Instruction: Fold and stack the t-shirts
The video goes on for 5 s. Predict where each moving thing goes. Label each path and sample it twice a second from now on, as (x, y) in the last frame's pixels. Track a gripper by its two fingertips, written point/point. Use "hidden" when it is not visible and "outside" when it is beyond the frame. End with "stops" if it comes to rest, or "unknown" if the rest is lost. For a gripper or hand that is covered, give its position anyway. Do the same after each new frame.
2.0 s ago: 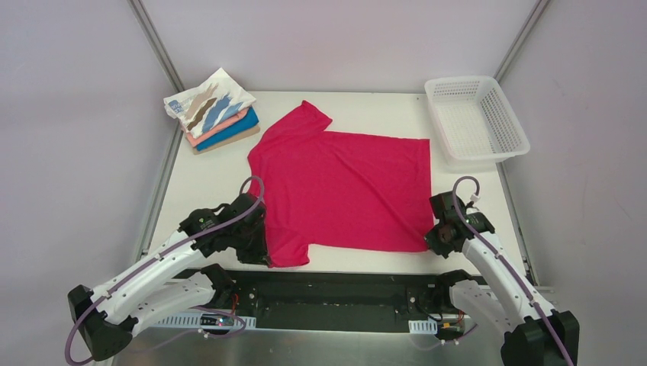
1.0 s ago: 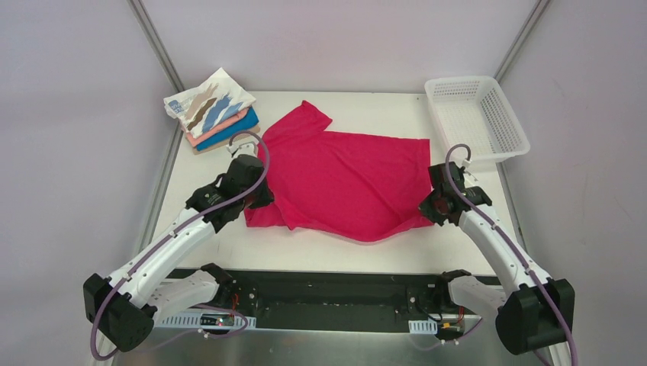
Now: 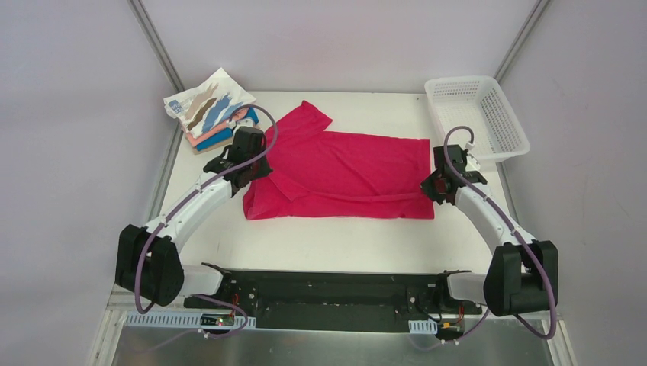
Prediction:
red t-shirt: (334, 173) (334, 172) (334, 170) (334, 170) (334, 170) (330, 183) (327, 193) stops
robot's left gripper: (264, 168)/(265, 168) (265, 164)/(265, 164) (271, 157)/(272, 157) (256, 157)/(282, 149) (266, 193)/(289, 182) (248, 209)/(272, 195) (244, 211)/(268, 196) (268, 209)/(294, 199) (281, 203)/(305, 193) (291, 181)/(315, 172) (277, 155)/(304, 149)
robot's right gripper: (425, 191)/(426, 191) (423, 184)/(423, 185) (423, 180)/(424, 181) (413, 172)/(430, 186) (396, 189)/(417, 206) (405, 200)/(424, 220) (403, 205)/(423, 225) (395, 199)/(414, 218) (396, 200)/(415, 218) (398, 200)/(418, 219) (397, 177)/(421, 192)

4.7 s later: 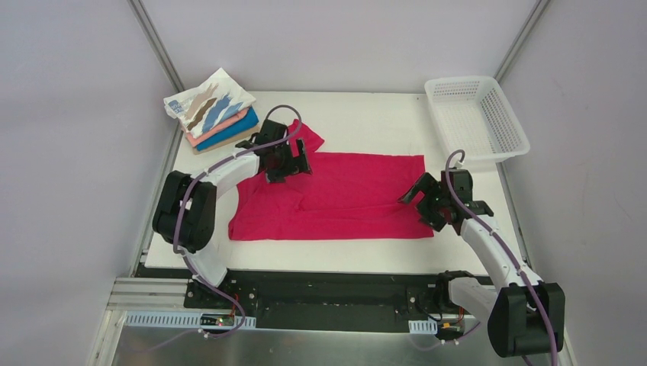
red t-shirt: (327, 193) (327, 193) (327, 193) (327, 193) (327, 193) (327, 193) (327, 193) (327, 195) (329, 196) (332, 202) (333, 205)
robot's left gripper: (286, 179)/(311, 172) (279, 126)/(306, 120) (287, 116)/(306, 113) (295, 118)/(302, 118) (297, 122)/(298, 122) (293, 118)/(293, 118) (286, 134)/(287, 134) (283, 141)/(284, 141) (278, 148)/(279, 147) (272, 172)/(273, 172) (276, 195)/(277, 195)
robot's right gripper: (399, 200)/(420, 218) (398, 153)/(422, 168) (404, 140)/(429, 153) (408, 150)/(431, 163) (408, 143)/(431, 158) (410, 141)/(426, 151) (414, 151)/(424, 156) (419, 155)/(419, 155) (420, 152)/(420, 152) (425, 159)/(425, 159) (425, 162)/(425, 162)

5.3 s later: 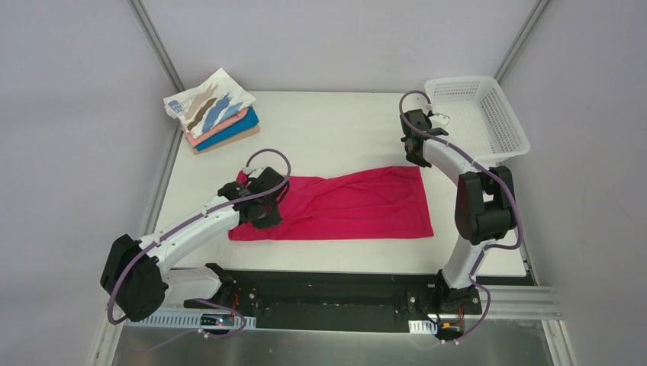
red t-shirt: (333, 205) (333, 205) (333, 205) (333, 205) (328, 207) (326, 208) (326, 208) (332, 202) (345, 189) (342, 181) (341, 180)
robot's left gripper: (270, 224)/(275, 223) (257, 216)/(288, 210) (257, 200)/(284, 191) (250, 204)/(276, 193) (243, 203)/(269, 191) (242, 202)/(268, 191) (240, 205)/(266, 194) (264, 196)/(290, 186) (323, 132)/(345, 123) (347, 115)/(366, 106) (326, 83)/(351, 78)
robot's right gripper: (423, 162)/(423, 162) (420, 164)/(425, 167) (416, 169)/(421, 172) (421, 170)/(421, 170) (428, 173)/(428, 173) (432, 185)/(432, 185) (423, 182)/(449, 197) (372, 190)/(396, 201) (353, 233)/(377, 237) (318, 235)/(343, 233) (339, 205)/(363, 207)

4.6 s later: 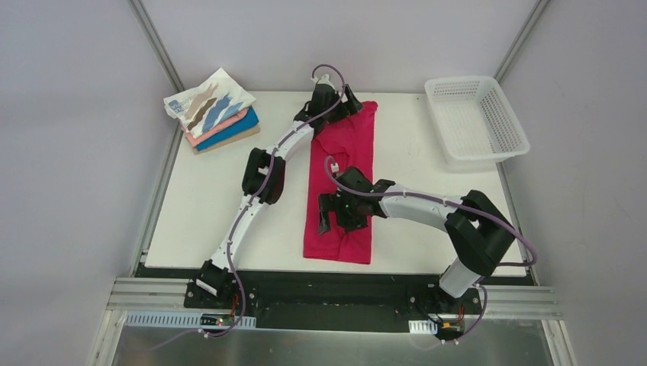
red t-shirt: (341, 180) (341, 180) (341, 180) (341, 180) (337, 187) (337, 185) (337, 168) (338, 160) stops
robot's left gripper: (343, 113)/(362, 105) (318, 91)/(345, 86) (283, 241)/(309, 238) (304, 247)/(314, 245) (303, 255)/(304, 255) (308, 248)/(309, 248) (315, 191)/(316, 190) (312, 168)/(313, 168) (312, 164)/(312, 164) (307, 165)/(312, 163) (274, 169)/(299, 158)
robot's right gripper: (319, 232)/(345, 230) (346, 213)/(370, 215) (361, 257)/(383, 260) (361, 255)/(374, 259) (370, 263)/(370, 263) (363, 256)/(363, 256) (363, 205)/(363, 205) (364, 170)/(364, 170) (367, 167)/(367, 167) (365, 160)/(370, 164) (348, 163)/(370, 172)

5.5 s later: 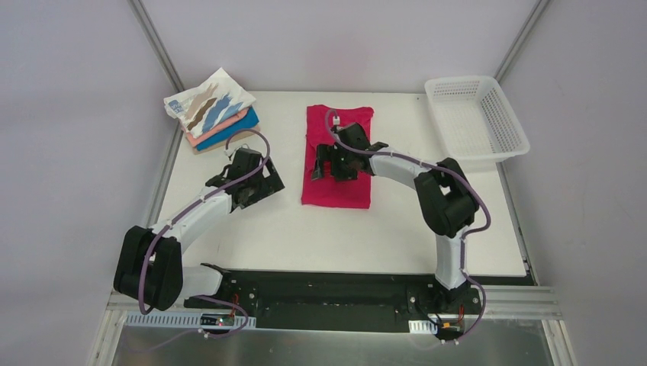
red t-shirt: (338, 157) (337, 155) (337, 153) (337, 153) (337, 153) (337, 154) (333, 169) (330, 198) (330, 200) (329, 198) (329, 194)
robot's left gripper: (256, 198)/(281, 186) (256, 203)/(281, 191) (278, 199)/(301, 187) (298, 191)/(308, 185) (303, 194)/(303, 193) (303, 194)/(304, 194) (296, 208)/(297, 208) (288, 220)/(289, 219) (287, 211)/(288, 211) (292, 184)/(292, 184) (293, 168)/(293, 167)
robot's right gripper: (312, 178)/(335, 179) (308, 131)/(331, 133) (354, 162)/(375, 174) (357, 185)/(375, 201) (357, 187)/(373, 203) (356, 196)/(362, 202) (359, 215)/(359, 215) (359, 239)/(360, 239) (363, 221)/(363, 221) (363, 194)/(363, 194) (364, 181)/(364, 181)

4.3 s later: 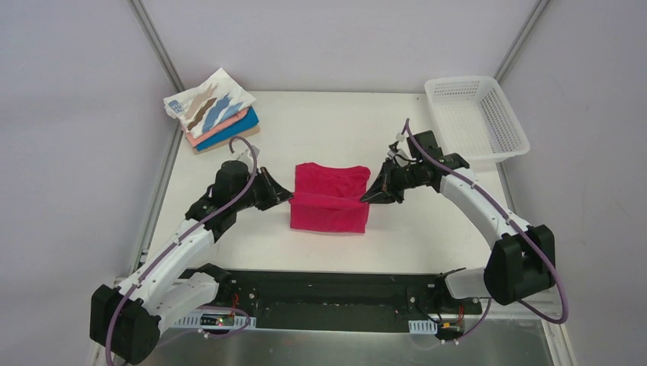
red t-shirt: (330, 199) (329, 195) (329, 193) (329, 192) (330, 189) (331, 188) (331, 188) (332, 187) (332, 187) (332, 187) (327, 183)
robot's left gripper: (291, 194)/(292, 193) (292, 171)/(293, 170) (295, 164)/(296, 164) (300, 159)/(301, 159) (293, 156)/(307, 150) (298, 148)/(320, 139) (319, 162)/(339, 153) (314, 160)/(335, 151) (291, 164)/(315, 159) (296, 174)/(316, 171) (310, 175)/(317, 175)
robot's right gripper: (362, 201)/(362, 201) (365, 183)/(365, 183) (364, 178)/(364, 178) (364, 173)/(364, 174) (363, 159)/(369, 170) (364, 147)/(378, 167) (346, 160)/(361, 178) (349, 159)/(366, 175) (408, 164)/(427, 184) (411, 176)/(431, 195) (412, 176)/(432, 195)

